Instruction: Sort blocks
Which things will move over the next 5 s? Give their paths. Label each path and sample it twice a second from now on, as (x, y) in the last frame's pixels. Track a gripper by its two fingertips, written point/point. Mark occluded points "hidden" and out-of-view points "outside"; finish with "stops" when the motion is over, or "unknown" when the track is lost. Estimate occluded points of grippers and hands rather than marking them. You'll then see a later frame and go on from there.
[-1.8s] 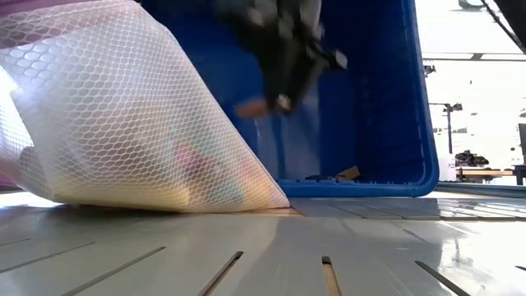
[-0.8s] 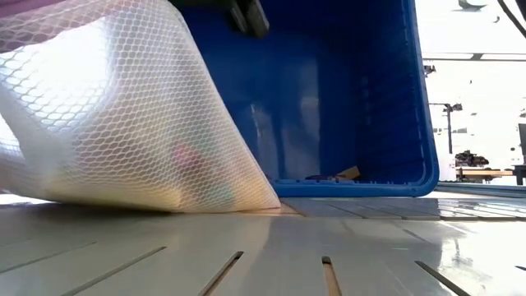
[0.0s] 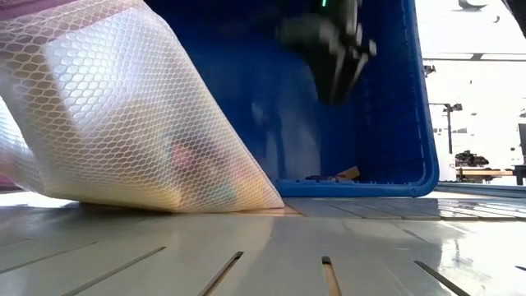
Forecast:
white mesh bag with pink zipper: (118, 111) (118, 111) (118, 111) (118, 111) (118, 111) (118, 111) (128, 114) (127, 111) (129, 105) (126, 104) (124, 106)
pinkish block: (338, 179) (338, 179) (338, 179) (333, 179) (310, 149) (283, 110) hidden hidden hidden hidden hidden
robot's left gripper: outside outside outside outside outside outside (107, 15)/(107, 14) outside outside outside outside
robot's right gripper: (324, 111)/(335, 110) (317, 185)/(335, 183) (324, 184)/(342, 184) (325, 203)/(343, 201) (327, 202)/(335, 201) (279, 139)/(288, 140) outside (124, 37)/(143, 55) outside/(126, 11) (226, 80)/(240, 87) (222, 71)/(234, 80)

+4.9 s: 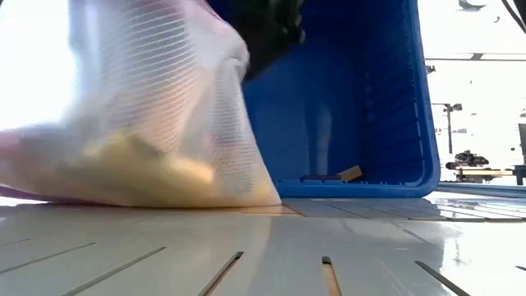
white mesh bag with pink zipper: (123, 104) (126, 114) (127, 115) (122, 114) (118, 117) (120, 111) (122, 89) (135, 111) (126, 105) (105, 115) (105, 115)
robot's left gripper: outside (76, 11)/(76, 11) (76, 11)/(76, 11) outside (35, 2)/(34, 1) (57, 12)/(57, 11) outside outside outside outside outside
robot's right gripper: (237, 91)/(249, 94) (183, 35)/(202, 53) (158, 54)/(187, 71) (242, 115)/(262, 115) (224, 107)/(239, 109) (204, 109)/(224, 124) (191, 32)/(191, 33) (242, 66)/(242, 66) (243, 70)/(244, 71) (254, 22)/(259, 26) (270, 114)/(278, 112)

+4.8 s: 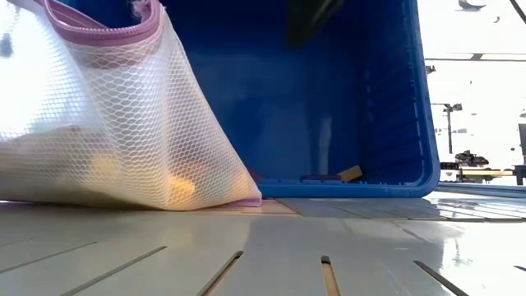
blue plastic bin: (239, 81) (239, 81) (238, 81) (238, 81) (237, 81) (237, 81) (240, 82) (254, 83) (263, 83) stops
yellow-green block: hidden hidden hidden hidden hidden hidden (284, 161) (322, 164) (344, 166) (340, 167) (338, 168)
yellow-green block: hidden hidden hidden hidden hidden hidden (260, 169) (287, 170) (304, 170) stops
robot's left gripper: outside outside outside outside outside outside outside outside outside outside (68, 10)/(68, 10)
robot's right gripper: (287, 57)/(293, 55) (287, 160)/(296, 157) (197, 130)/(205, 134) (201, 155)/(210, 157) (192, 134)/(201, 137) (165, 159)/(174, 161) (224, 166)/(233, 164) (184, 186)/(193, 186) (181, 163)/(190, 164) (176, 182)/(184, 184) (181, 157)/(191, 157)

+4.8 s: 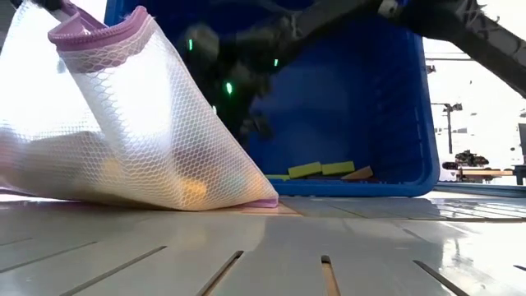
white mesh bag with pink zipper: (113, 118) (118, 119) (118, 119) (120, 119) (121, 119) (121, 119) (123, 119) (130, 117) (131, 119) (131, 122) (126, 119)
teal cylinder block: hidden hidden hidden hidden (379, 194) (386, 194) (387, 194) (389, 194) (397, 194) (404, 194) (292, 109)
robot's left gripper: (61, 6)/(61, 6) (65, 9)/(65, 8) (73, 13)/(73, 13) (72, 12)/(72, 12) (72, 6)/(72, 6) (83, 6)/(82, 6) outside outside (120, 10)/(120, 10) (121, 11)/(120, 11) (94, 5)/(94, 5)
robot's right gripper: (211, 171)/(221, 170) (187, 183)/(196, 184) (191, 160)/(200, 161) (216, 164)/(223, 162) (220, 168)/(226, 166) (284, 109)/(287, 105) (346, 105)/(347, 107) (371, 184)/(373, 182) (382, 212)/(385, 208) (391, 219)/(390, 216) (276, 60)/(277, 65)

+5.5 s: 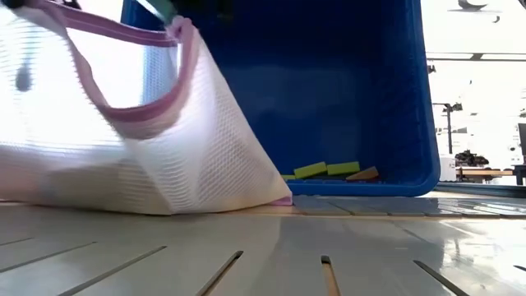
robot's left gripper: outside outside outside outside outside outside outside (30, 0)/outside (33, 1)/(32, 1) stops
robot's right gripper: (129, 1)/(137, 9) (109, 17)/(130, 30) (240, 88)/(252, 87) (257, 165)/(268, 164) (260, 159)/(271, 161) (259, 179)/(273, 178) (260, 178)/(273, 177) (258, 167)/(268, 168) (260, 193)/(276, 192) (257, 194)/(264, 194) (238, 119)/(244, 121)

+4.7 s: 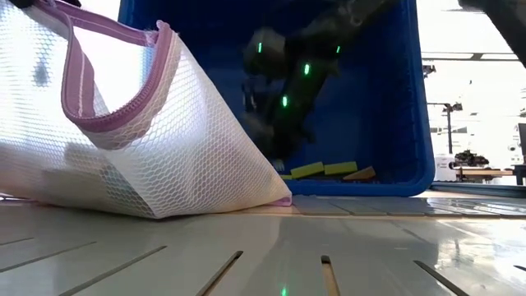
blue plastic bin: (268, 84) (268, 84) (268, 84) (268, 84) (268, 84) (268, 84) (268, 84) (268, 84) (286, 84) (293, 85) (293, 85)
tan wooden block: (360, 175) (360, 175) (360, 175) (360, 175) (360, 175) (360, 175) (360, 175) (359, 175) (370, 175) (376, 175) (377, 175)
dark purple block: (326, 178) (326, 178) (326, 178) (326, 178) (326, 178) (326, 178) (326, 178) (326, 178) (339, 178) (346, 178) (346, 178)
yellow-green block: (340, 168) (340, 168) (340, 168) (340, 168) (340, 168) (340, 168) (340, 168) (339, 168) (352, 168) (358, 169) (358, 169)
yellow-green block: (307, 170) (307, 170) (307, 170) (307, 170) (307, 170) (307, 170) (307, 170) (307, 170) (320, 170) (326, 170) (327, 170)
yellow-green block: (277, 178) (277, 178) (277, 178) (277, 178) (277, 178) (277, 178) (277, 178) (277, 178) (291, 178) (297, 178) (297, 178)
green block: (270, 166) hidden hidden hidden hidden (186, 160) stops
robot's left gripper: (33, 1)/(33, 1) (43, 3)/(43, 3) stops
robot's right gripper: (257, 184)/(263, 184) (208, 70)/(214, 76) outside (104, 4)/(128, 30) (187, 11)/(207, 27) (205, 135)/(218, 136) (149, 159)/(164, 162) (159, 167)/(173, 169) (168, 187)/(182, 187) (181, 163)/(193, 163) (197, 184)/(209, 181)

